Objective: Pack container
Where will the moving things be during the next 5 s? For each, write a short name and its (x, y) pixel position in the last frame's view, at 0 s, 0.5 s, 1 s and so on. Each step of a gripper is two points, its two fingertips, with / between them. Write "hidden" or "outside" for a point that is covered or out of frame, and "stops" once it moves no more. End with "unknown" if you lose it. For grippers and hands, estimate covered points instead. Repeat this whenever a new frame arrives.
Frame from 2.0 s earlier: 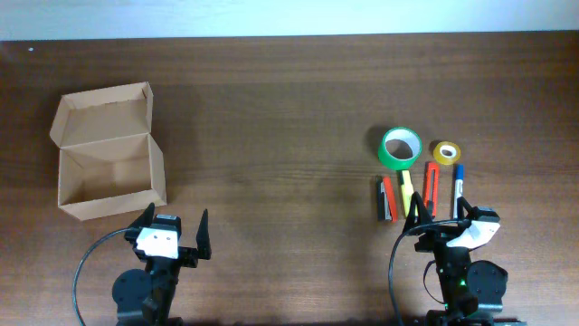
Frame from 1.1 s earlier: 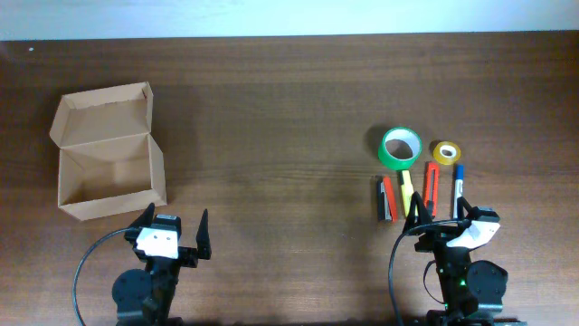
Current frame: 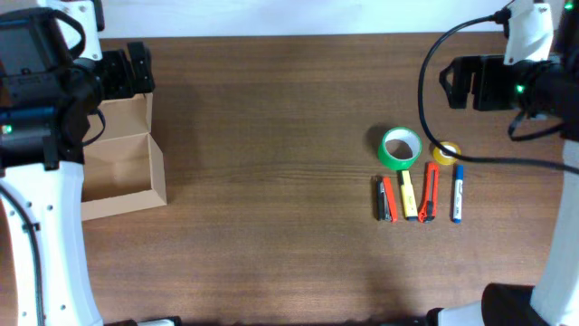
open cardboard box: (109, 150) (109, 150) (109, 150) (109, 150) (111, 135) (138, 62) (252, 81) (280, 94) (280, 109) stops
robot's left gripper: (87, 60)/(146, 54) (126, 101)/(173, 104) (125, 161)/(166, 149) (142, 186)/(174, 177) (165, 179)/(165, 179) (229, 73)/(229, 73) (331, 144)/(331, 144) (322, 137)/(322, 137) (315, 147)/(329, 147) (308, 95)/(345, 96) (25, 92)/(79, 68)
robot's right gripper: (440, 76)/(497, 72) (422, 102)/(468, 109) (441, 121)/(486, 134) (437, 124)/(480, 137) (437, 124)/(480, 138) (437, 127)/(481, 140) (435, 130)/(479, 144) (434, 130)/(477, 144) (433, 130)/(477, 144) (433, 130)/(477, 144) (446, 129)/(499, 137)

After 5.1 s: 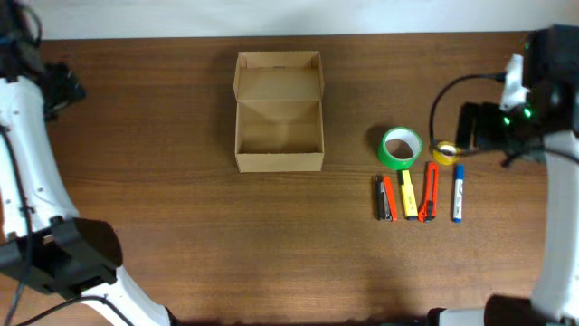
green tape roll: (400, 149) (400, 149) (400, 149) (398, 149) (402, 122) (342, 109) (292, 105) (286, 131) (295, 132) stops
robot's left gripper: (14, 127)/(65, 102) (26, 154)/(76, 133) stops
robot's right gripper: (460, 137)/(518, 147) (430, 135)/(470, 144) (398, 152)/(430, 156) (407, 157)/(416, 158) (421, 121)/(421, 121) (343, 31)/(343, 30) (307, 104)/(308, 104) (300, 134)/(301, 134) (311, 128)/(312, 128) (307, 129)/(315, 126) (309, 125)/(323, 119)

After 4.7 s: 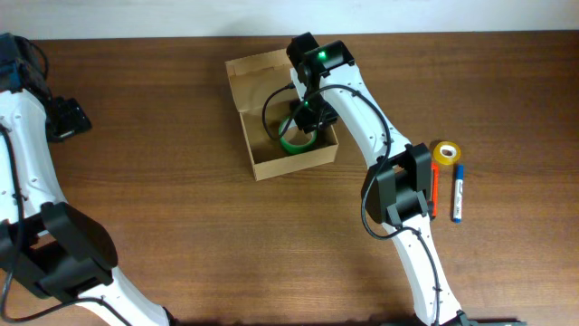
small yellow tape roll: (446, 153) (446, 153) (446, 153) (446, 153) (446, 153) (446, 153) (446, 153) (449, 154) (447, 130) (394, 81) (319, 85)
robot's right gripper: (306, 130)/(316, 127) (316, 101)/(335, 93) (463, 131)/(496, 133) (458, 154)/(482, 163) (446, 154)/(468, 162) (446, 151)/(468, 159) (453, 155)/(475, 164) (450, 157)/(471, 165) (460, 156)/(460, 157) (399, 39)/(399, 38) (324, 95)/(324, 95)

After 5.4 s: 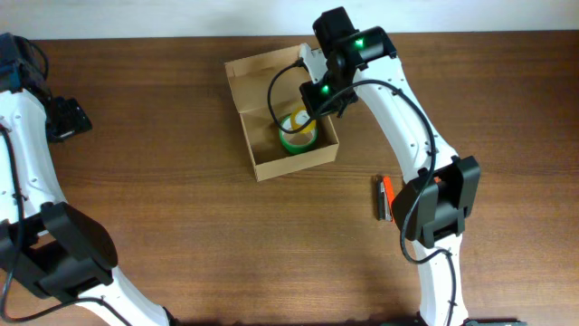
small yellow tape roll: (303, 120) (300, 126) (297, 128) (298, 131) stops
red and black stapler: (386, 198) hidden hidden hidden (386, 198) (386, 198) (386, 198) (386, 198) (387, 198) (389, 154) hidden
robot's right gripper: (309, 111)/(309, 111) (300, 123)/(300, 123) (303, 116)/(303, 116) (301, 118)/(309, 114) (320, 120)/(320, 120) (486, 142)/(488, 142) (383, 204)/(403, 205) (366, 206)/(397, 207) (377, 208)/(400, 209) (386, 200)/(390, 200) (377, 72)/(381, 71)

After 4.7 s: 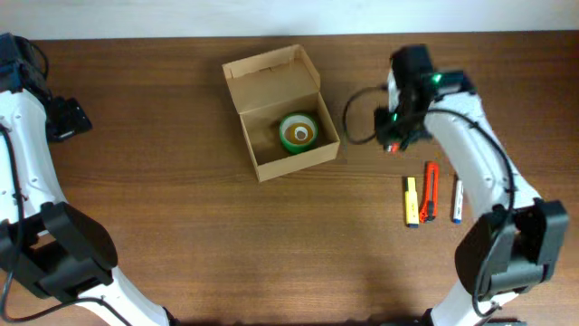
open cardboard box: (280, 113) (280, 113) (280, 113) (280, 113) (280, 113) (280, 114) (278, 115) (278, 117) (275, 118) (266, 120) (261, 121)
green tape roll: (298, 133) (298, 133) (298, 133) (298, 133) (298, 133) (298, 133) (296, 135) (295, 138) (293, 139) (288, 139) (285, 139)
small yellow tape roll: (299, 134) (299, 134) (299, 134) (299, 134) hidden hidden hidden hidden hidden hidden (284, 140)
red and black stapler: (390, 129) hidden hidden (268, 134) (267, 136) hidden hidden hidden (262, 147) (260, 151) (259, 154)
robot's right gripper: (387, 139)/(390, 139) (320, 107)/(323, 104) (288, 116)/(290, 113) (272, 132)/(275, 131) (268, 136)/(272, 136) (269, 154)/(272, 153) (262, 162)/(266, 161) (254, 160)/(268, 156) (265, 142)/(269, 141) (244, 165)/(255, 160) (251, 149)/(260, 144)

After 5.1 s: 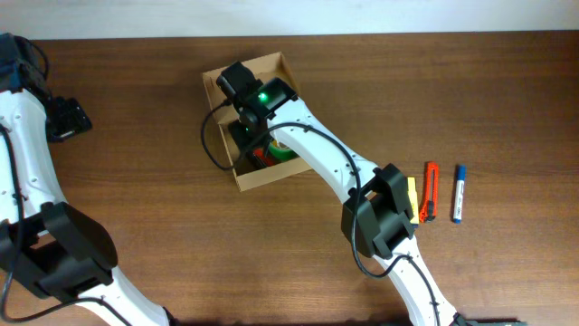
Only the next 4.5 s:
yellow highlighter: (412, 202) (412, 202) (412, 202) (412, 202) (413, 202) (400, 69) (276, 116) (247, 141) hidden hidden
robot's right gripper: (250, 138)/(252, 138) (378, 78)/(378, 78) (413, 194)/(434, 198) (398, 195)/(417, 198) (410, 202)/(415, 203) (418, 84)/(420, 84) (245, 127)/(247, 126) (247, 143)/(249, 142) (242, 152)/(244, 151) (245, 164)/(252, 162)

